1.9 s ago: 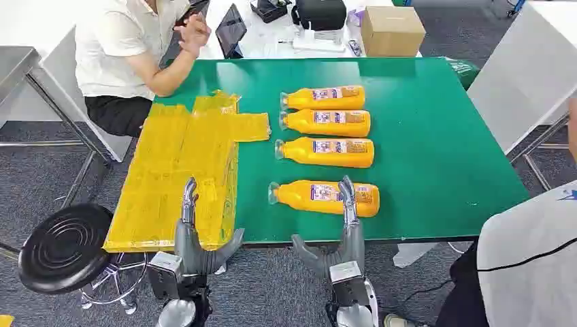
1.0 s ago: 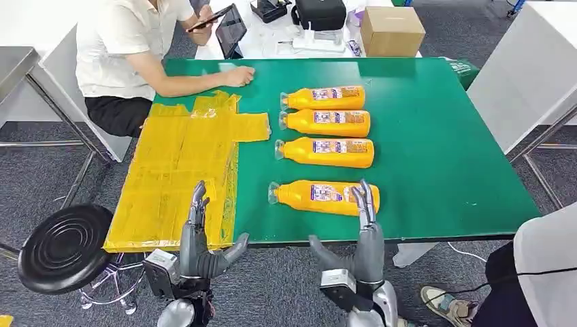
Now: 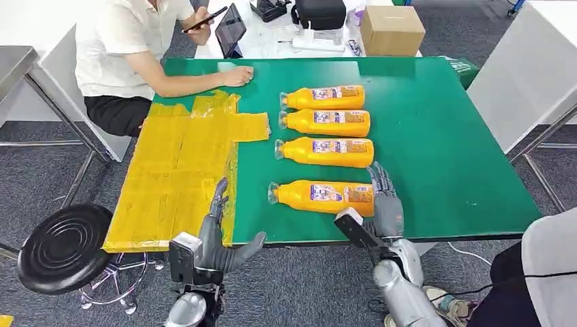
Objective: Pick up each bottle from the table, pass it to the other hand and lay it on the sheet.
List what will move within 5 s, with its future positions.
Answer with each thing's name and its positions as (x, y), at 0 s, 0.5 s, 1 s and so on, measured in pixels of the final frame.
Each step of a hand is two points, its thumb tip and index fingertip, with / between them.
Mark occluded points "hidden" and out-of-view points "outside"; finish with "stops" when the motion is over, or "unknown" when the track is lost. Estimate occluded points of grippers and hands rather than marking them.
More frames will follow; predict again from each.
orange detergent bottle: (326, 197) (326, 197) (326, 196) (326, 196) (325, 195) (323, 192) (321, 190) (319, 187) (305, 190) (290, 194) (277, 199)
left robot hand: (264, 233)/(225, 178) (274, 235)/(240, 180) (278, 237)/(247, 184) (281, 241)/(254, 188) (284, 244)/(260, 191) (278, 239)/(251, 190) (272, 234)/(243, 188) (266, 229)/(234, 187) (265, 226)/(236, 186) (264, 224)/(239, 184) (259, 219)/(234, 184)
right robot hand: (347, 215)/(374, 163) (340, 204)/(358, 162) (337, 202)/(350, 164) (334, 202)/(344, 166) (332, 202)/(338, 168) (332, 205)/(338, 171) (333, 207)/(339, 174) (334, 210)/(339, 177) (319, 215)/(326, 181) (305, 221)/(313, 185) (294, 227)/(300, 189)

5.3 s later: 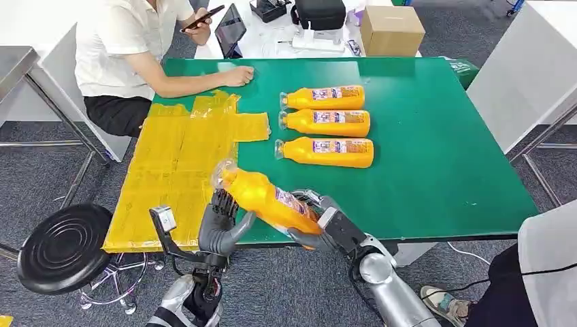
orange detergent bottle: (270, 203) (267, 206) (264, 206) (261, 209) (257, 212) (253, 215) (224, 195) (201, 178) (202, 172) (200, 171) (197, 179)
black and white handheld controller: hidden hidden hidden hidden hidden hidden hidden hidden hidden (525, 88) (541, 92)
left robot hand: (253, 212)/(226, 186) (258, 218)/(225, 191) (260, 220)/(227, 193) (258, 219)/(227, 195) (255, 219)/(226, 196) (253, 219)/(225, 197) (236, 201)/(200, 180) (222, 185)/(185, 164) (220, 181)/(210, 153) (218, 182)/(225, 150) (220, 191)/(225, 156)
right robot hand: (289, 230)/(294, 191) (287, 233)/(290, 194) (285, 232)/(288, 192) (280, 237)/(284, 189) (276, 242)/(279, 186) (271, 248)/(275, 183) (288, 252)/(292, 176) (301, 253)/(303, 168) (301, 243)/(289, 159) (299, 235)/(279, 154) (296, 231)/(276, 157)
standing operator's hand with red bracelet: outside outside outside outside outside outside outside outside outside (486, 61)/(477, 79) (502, 62)/(493, 81)

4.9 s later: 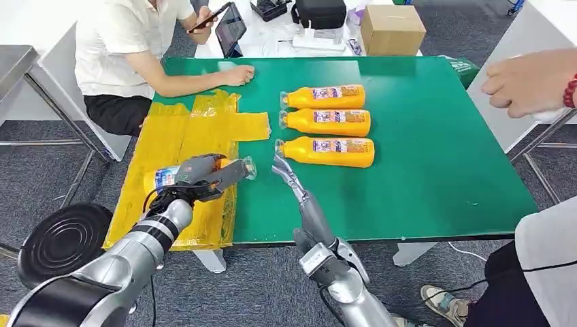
orange detergent bottle: (197, 176) (200, 190) (203, 190) (204, 191) (204, 191) (204, 191) (203, 190) (202, 188) (194, 136) (193, 95) (196, 91)
orange detergent bottle: (326, 152) (326, 152) (326, 152) (329, 153) (333, 154) (344, 178) (347, 187) (345, 185) (332, 179) (326, 180) (322, 182)
black smartphone: (209, 19) (209, 19) (209, 19) (216, 21) (224, 23) (231, 24) (229, 23) (221, 20) (218, 21) (210, 20) (199, 19)
black and white handheld controller: (534, 98) (570, 70) hidden hidden hidden hidden hidden (568, 27) hidden hidden hidden
left robot hand: (216, 187)/(224, 156) (233, 208)/(229, 157) (244, 193)/(227, 142) (233, 177)/(199, 138) (216, 160)/(166, 136) (229, 201)/(177, 166) (240, 219)/(189, 178) (250, 221)/(201, 177) (267, 220)/(224, 175) (274, 228)/(234, 180) (272, 231)/(233, 183)
right robot hand: (296, 231)/(275, 156) (297, 229)/(279, 158) (300, 229)/(283, 157) (294, 239)/(290, 161) (286, 251)/(298, 166) (346, 231)/(367, 167) (367, 220)/(389, 170) (362, 216)/(380, 173) (348, 204)/(365, 165) (343, 210)/(358, 168) (343, 224)/(352, 174)
human hand (seated person's right) on the left: (246, 68)/(254, 70) (246, 68)/(254, 70) (246, 68)/(254, 70) (268, 102)/(272, 109) (295, 145)/(294, 159) (288, 133)/(292, 144) (254, 144)/(256, 155) (200, 171)/(197, 182) (186, 122)/(182, 136) (186, 65)/(186, 76) (189, 29)/(197, 42)
human hand (seated person's left) on the right: (206, 7)/(211, 24) (206, 6)/(211, 24) (206, 6)/(211, 24) (211, 8)/(215, 27) (217, 10)/(220, 31) (222, 11)/(226, 30) (221, 11)/(224, 29) (214, 9)/(216, 28) (213, 10)/(215, 29) (206, 8)/(209, 27) (198, 9)/(202, 25)
standing operator's hand with red bracelet: (490, 70)/(483, 88) (549, 33)/(534, 54) outside outside outside outside outside (575, 34)/(549, 20) outside outside outside

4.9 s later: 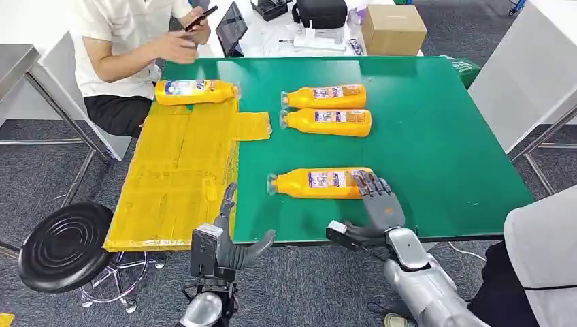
orange detergent bottle: (324, 182) (316, 182) (316, 183) (316, 183) (316, 183) (316, 183) (316, 184) (316, 185) (316, 186) (314, 183) (309, 177)
black smartphone: (200, 19) (194, 18) (188, 12) (186, 9) (186, 8) (186, 11) (186, 16) (186, 20) (186, 24) stops
black and white handheld controller: hidden hidden hidden (559, 32) (547, 33) (528, 45) (507, 60) (492, 71) (496, 67) hidden hidden
left robot hand: (273, 231)/(234, 183) (270, 230)/(230, 183) (270, 229)/(232, 182) (276, 227)/(238, 181) (281, 227)/(246, 181) (285, 226)/(253, 180) (289, 225)/(259, 179) (292, 225)/(263, 178) (293, 223)/(264, 177) (291, 220)/(260, 176) (287, 217)/(252, 175)
right robot hand: (344, 223)/(355, 173) (339, 227)/(340, 175) (334, 218)/(334, 169) (330, 212)/(339, 164) (328, 210)/(338, 163) (331, 208)/(342, 163) (336, 206)/(346, 164) (339, 205)/(350, 165) (340, 206)/(349, 169) (336, 209)/(345, 173) (328, 212)/(340, 177)
human hand (seated person's right) on the left: (192, 34)/(197, 47) (179, 9)/(195, 23) (186, 8)/(192, 20) (185, 7)/(192, 18) (185, 5)/(193, 17) (177, 43)/(184, 55) (167, 91)/(172, 102) (160, 129)/(163, 139) (162, 128)/(166, 137) (159, 126)/(165, 136) (152, 124)/(161, 135)
human hand (seated person's left) on the right: (199, 8)/(203, 25) (193, 10)/(198, 25) (188, 11)/(194, 23) (187, 9)/(193, 21) (187, 9)/(193, 21) (187, 9)/(187, 24) (188, 10)/(179, 29) (188, 10)/(173, 33) stops
standing operator's hand with red bracelet: outside outside outside (554, 42)/(536, 26) (538, 44)/(523, 28) (519, 56)/(505, 40) (500, 70)/(487, 56) (486, 79)/(474, 68) (490, 72)/(477, 65) (514, 62)/(505, 50) (549, 51)/(548, 27)

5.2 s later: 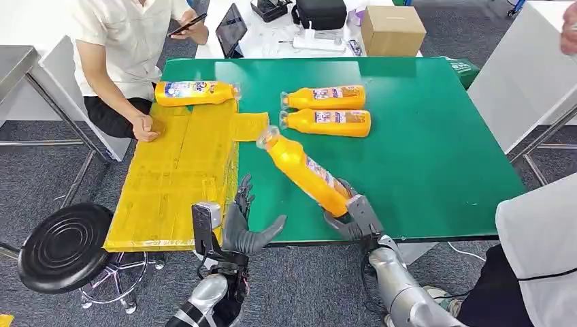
orange detergent bottle: (307, 174) (303, 159) (268, 175) (267, 187) (276, 195) (272, 191) (278, 188) (268, 198) (257, 199) (247, 196) (245, 197)
left robot hand: (285, 216)/(249, 175) (277, 211)/(243, 175) (274, 210)/(240, 177) (272, 211)/(242, 169) (270, 211)/(244, 160) (289, 220)/(247, 160) (290, 225)/(248, 164) (284, 223)/(244, 185) (277, 215)/(236, 187) (270, 206)/(227, 184) (268, 206)/(226, 185)
right robot hand: (325, 213)/(337, 179) (314, 205)/(332, 172) (287, 224)/(297, 182) (273, 233)/(286, 195) (264, 238)/(283, 208) (269, 244)/(285, 205) (276, 240)/(292, 200) (273, 238)/(285, 191) (269, 236)/(277, 188) (265, 235)/(268, 188) (266, 237)/(269, 187)
human hand (seated person's right) on the left: (150, 124)/(160, 135) (150, 123)/(160, 134) (150, 123)/(160, 134) (157, 122)/(162, 132) (165, 122)/(166, 131) (169, 122)/(171, 131) stops

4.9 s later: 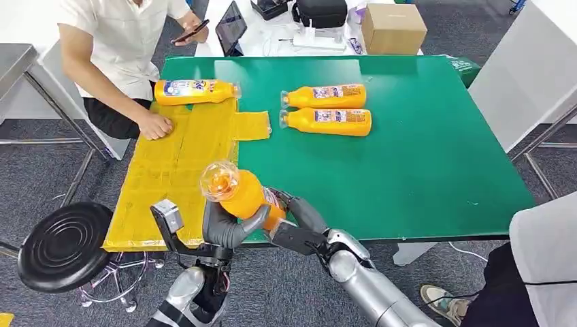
orange detergent bottle: (245, 198) (213, 184) (192, 173) (193, 167) (197, 177) (201, 188) (206, 191) (211, 192) stops
orange detergent bottle: (326, 122) (326, 122) (326, 122) (326, 122) (326, 122) (326, 122) (326, 122) (326, 122) (327, 122) (332, 134) (346, 184)
black smartphone: (191, 32) (190, 29) (189, 27) (189, 26) (188, 24) (188, 25) (189, 25) (191, 24) (198, 26) (218, 37) (226, 42)
black and white handheld controller: hidden hidden hidden (507, 86) (505, 92) (533, 89) hidden hidden hidden hidden hidden
left robot hand: (268, 206)/(225, 185) (240, 190)/(194, 174) (219, 177)/(178, 160) (216, 177)/(189, 148) (215, 186)/(207, 156) (218, 199)/(222, 164) (228, 197)/(220, 157) (240, 188)/(211, 147) (244, 184)/(199, 145) (226, 205)/(182, 174) (226, 227)/(179, 182)
right robot hand: (266, 235)/(268, 188) (264, 253)/(270, 184) (290, 248)/(307, 172) (334, 224)/(367, 154) (325, 213)/(354, 145) (304, 213)/(323, 147) (299, 217)/(318, 152) (294, 225)/(317, 155) (297, 228)/(325, 160) (333, 220)/(372, 169) (376, 220)/(417, 173)
human hand (seated person's right) on the left: (170, 121)/(172, 130) (170, 121)/(172, 130) (170, 121)/(172, 130) (170, 121)/(172, 130) (169, 121)/(171, 130) (169, 121)/(170, 130) (169, 121)/(171, 131) (169, 122)/(171, 131) (195, 120)/(196, 131) (301, 124)/(298, 138) (309, 173)/(303, 189)
human hand (seated person's left) on the right: (188, 23)/(176, 43) (189, 19)/(175, 41) (190, 16)/(175, 40) (190, 15)/(174, 39) (190, 13)/(173, 38) (190, 13)/(172, 38) (191, 13)/(173, 37) (193, 12)/(175, 37) (198, 12)/(183, 37) (215, 19)/(211, 43) (220, 27)/(219, 48)
standing operator's hand with red bracelet: outside outside outside (482, 56)/(472, 70) (477, 66)/(467, 80) (508, 65)/(498, 82) outside outside outside outside outside

